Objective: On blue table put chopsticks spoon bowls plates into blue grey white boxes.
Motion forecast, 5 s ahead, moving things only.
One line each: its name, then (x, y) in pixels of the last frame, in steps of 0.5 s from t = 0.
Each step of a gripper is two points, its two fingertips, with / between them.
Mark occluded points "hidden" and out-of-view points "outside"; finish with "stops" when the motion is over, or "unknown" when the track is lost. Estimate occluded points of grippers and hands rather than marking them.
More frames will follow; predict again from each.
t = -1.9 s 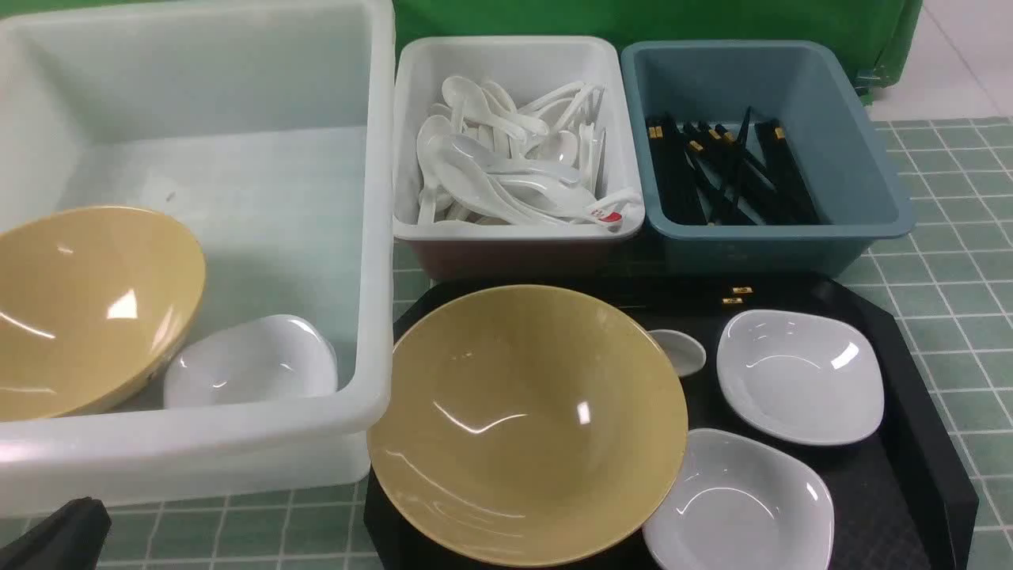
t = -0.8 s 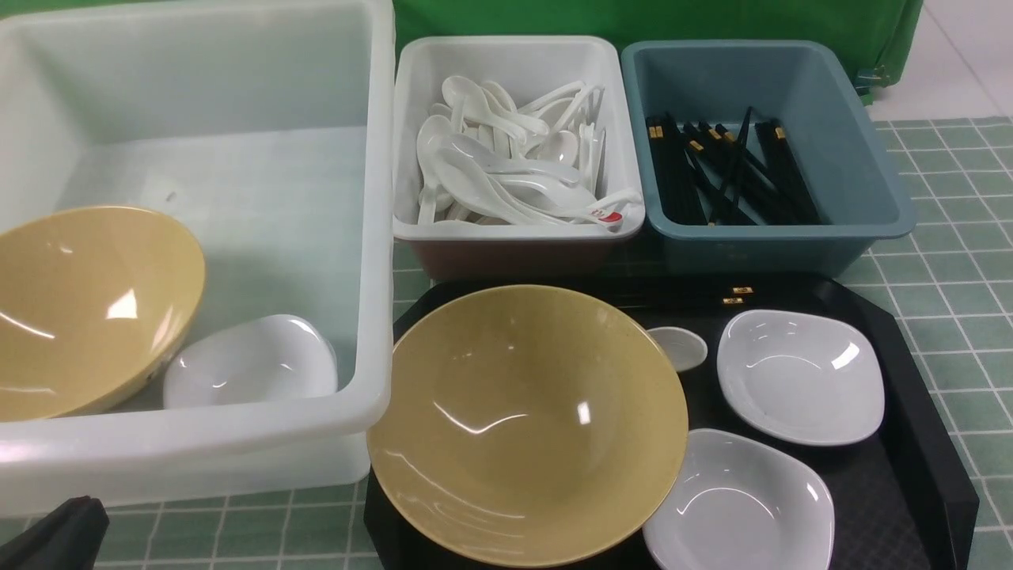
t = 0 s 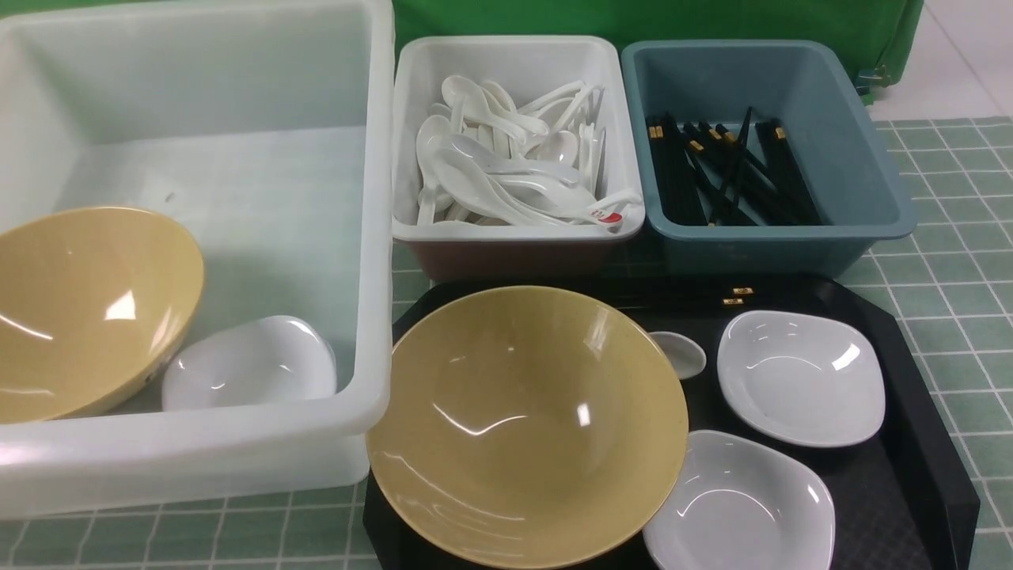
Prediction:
large yellow bowl: (527, 424) (527, 424) (527, 424) (548, 423) (568, 422) (581, 421) (587, 403) (559, 323) (305, 282) (95, 256) (66, 296)
small white square dish: (738, 503) (738, 503) (738, 503) (746, 506) (755, 508) (760, 510) (767, 510) (798, 511) stops
robot's left gripper: outside outside (414, 244)/(415, 244) (593, 400)/(593, 400) (720, 365)/(723, 366) (496, 261)/(548, 304) (514, 323)/(528, 338) (524, 161)/(525, 161) outside outside outside
robot's right gripper: outside outside outside (891, 472)/(896, 469) (881, 474)/(886, 471) (881, 472)/(885, 469) (880, 470)/(885, 467) (880, 469)/(885, 466) (870, 461)/(875, 458) (870, 460)/(875, 457) (874, 480)/(885, 473)

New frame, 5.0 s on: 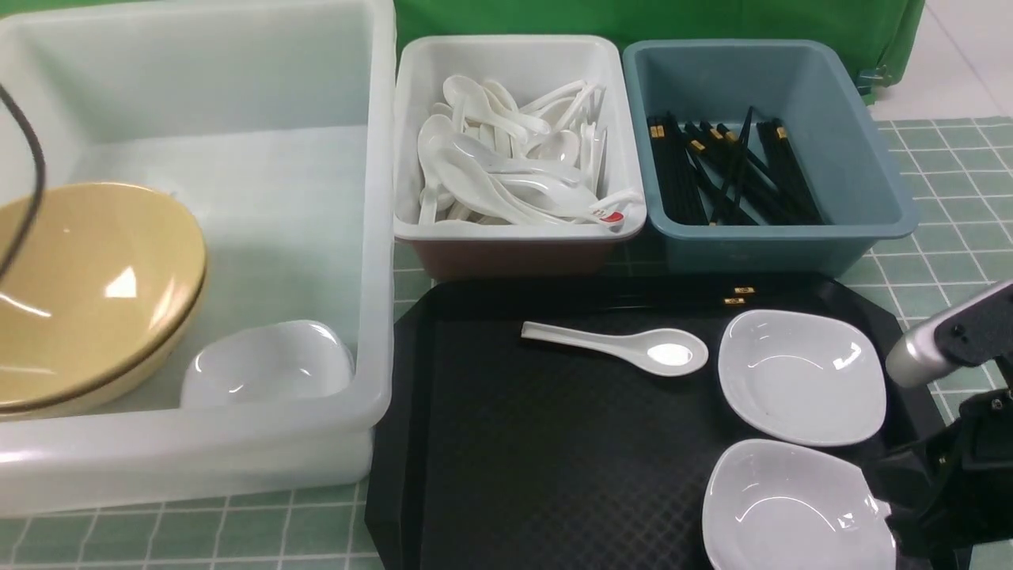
small white square dish: (798, 511) (795, 513) (673, 332) (380, 246) (248, 307) (259, 353) (263, 372) stops
small white square dish: (801, 377) (801, 377) (801, 377) (801, 377) (801, 377) (801, 377) (783, 382) (750, 391) (741, 405) (620, 187) (247, 252)
white soup spoon: (620, 345) (620, 345) (620, 345) (620, 345) (620, 345) (620, 345) (612, 343) (589, 344) (581, 344) (589, 328) (588, 330)
robot's right gripper: (874, 480)/(885, 473) (852, 515)/(898, 495) (837, 460)/(846, 456) (354, 130)/(363, 122) (278, 307)/(293, 283) (600, 175)/(640, 140) (790, 397)/(817, 387) (735, 354)/(787, 334) (778, 398)/(807, 388) (650, 139)/(659, 134) (311, 267)/(327, 252)

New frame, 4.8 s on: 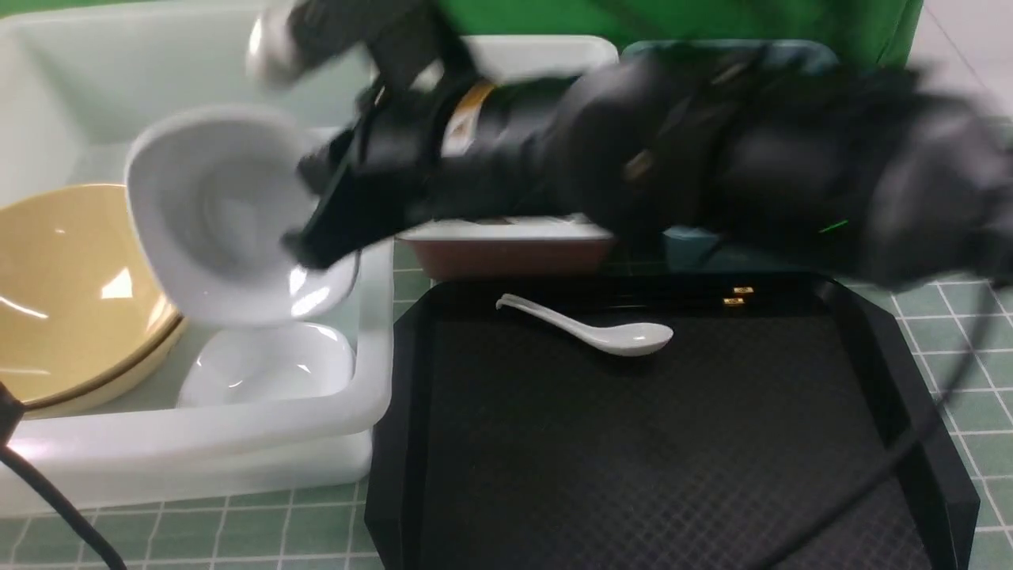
small white square dish: (242, 215) (256, 325) (261, 361) stops
white soup spoon: (589, 328) (585, 335) (577, 341) (568, 341) (565, 256) (561, 170) (556, 109) (547, 115) stops
black chopstick with gold band: (649, 291) (649, 291) (649, 291) (649, 291) (649, 291) (649, 291) (649, 291) (649, 291) (640, 297) (607, 320) (576, 342)
black chopstick with gold band: (639, 302) (639, 302) (639, 302) (639, 302) (639, 302) (639, 302) (639, 302) (639, 302) (631, 308) (601, 328) (573, 347)
robot's right gripper: (313, 177)/(323, 170) (371, 290)/(403, 241) (655, 363)/(691, 337) (610, 352)/(650, 337) (577, 323)/(604, 322) (580, 174)/(588, 171) (572, 134)/(609, 119) (794, 306)/(797, 304) (787, 297)/(790, 296) (703, 304)/(706, 302) (702, 345)/(705, 343)

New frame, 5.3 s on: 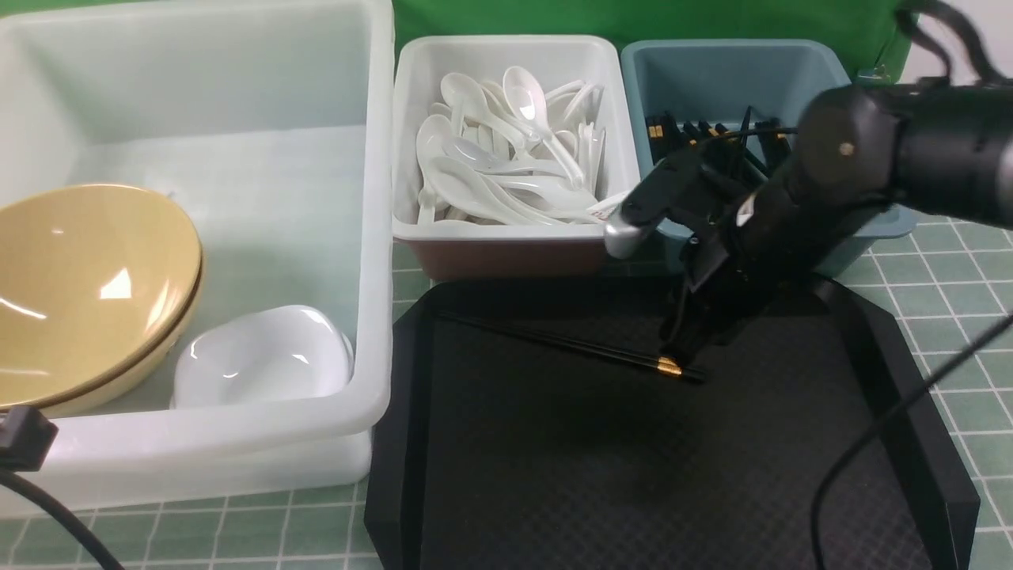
black chopstick with gold band: (576, 342) (576, 343) (610, 369) (623, 385) (617, 394) (610, 403) (605, 409) (605, 409) hidden hidden (723, 173)
black chopstick with gold band: (573, 347) (573, 347) (601, 375) (576, 442) (572, 456) (569, 467) stops
robot's right gripper: (671, 343)/(679, 332) (653, 387)/(662, 363) (688, 408)/(693, 395) (753, 269)/(755, 264) (670, 417)/(681, 396) (651, 433)/(653, 430) (682, 336)/(687, 327) (667, 462)/(679, 444) (721, 159)/(729, 151) (733, 227)/(762, 211) (599, 467)/(619, 433)

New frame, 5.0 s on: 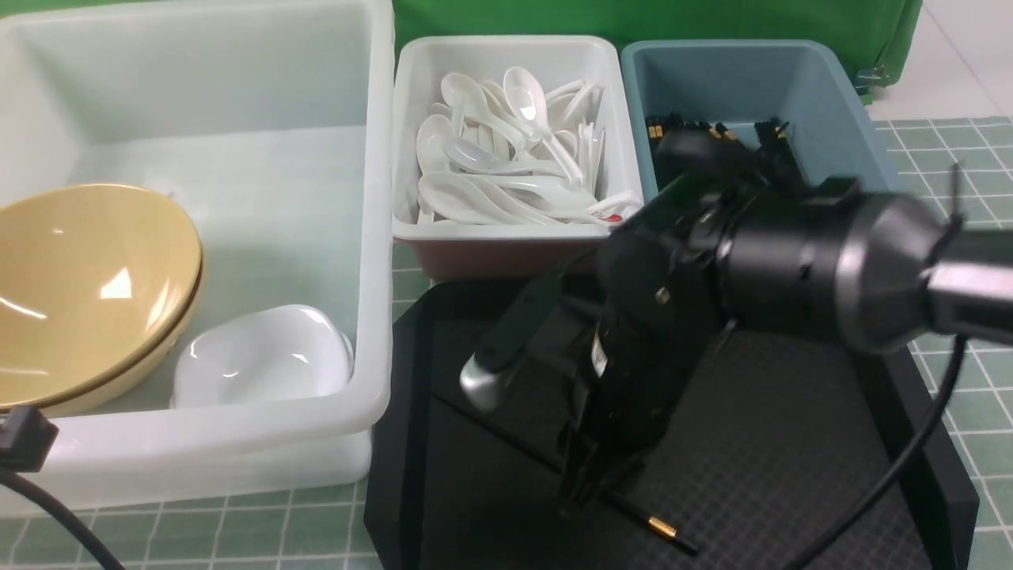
black chopstick with gold band: (567, 473) (615, 386) (734, 166) stops
robot's left gripper: outside outside outside outside outside outside outside outside outside (15, 399)/(16, 399) (78, 510)/(79, 510)
robot's right gripper: (593, 479)/(613, 445) (596, 474)/(600, 465) (709, 58)/(720, 54) (829, 68)/(842, 62) (859, 286)/(864, 282) (972, 413)/(978, 409) outside outside stops

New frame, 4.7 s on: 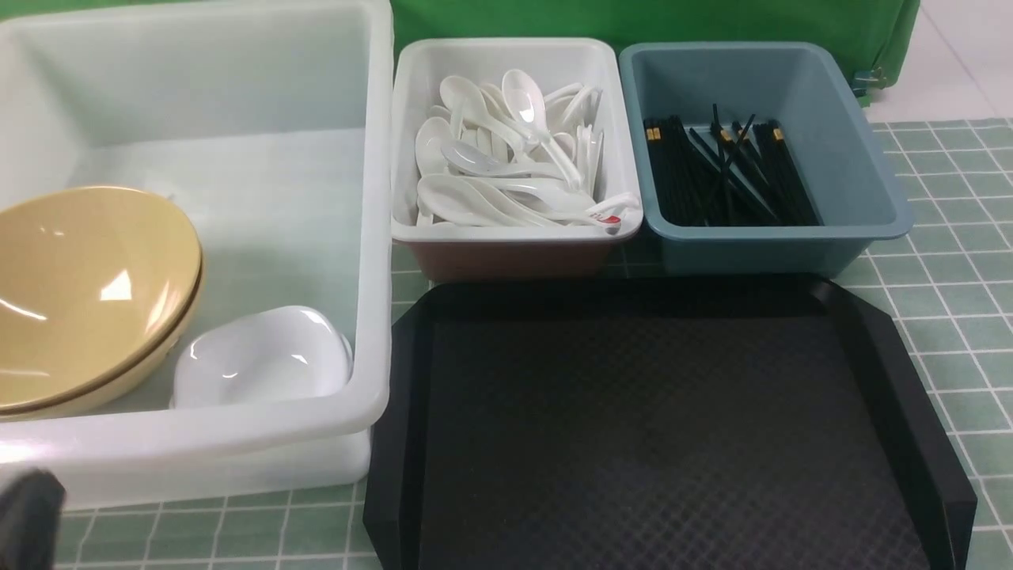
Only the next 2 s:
robot's left gripper: (44, 482)/(45, 482) (79, 510)/(80, 510) stops

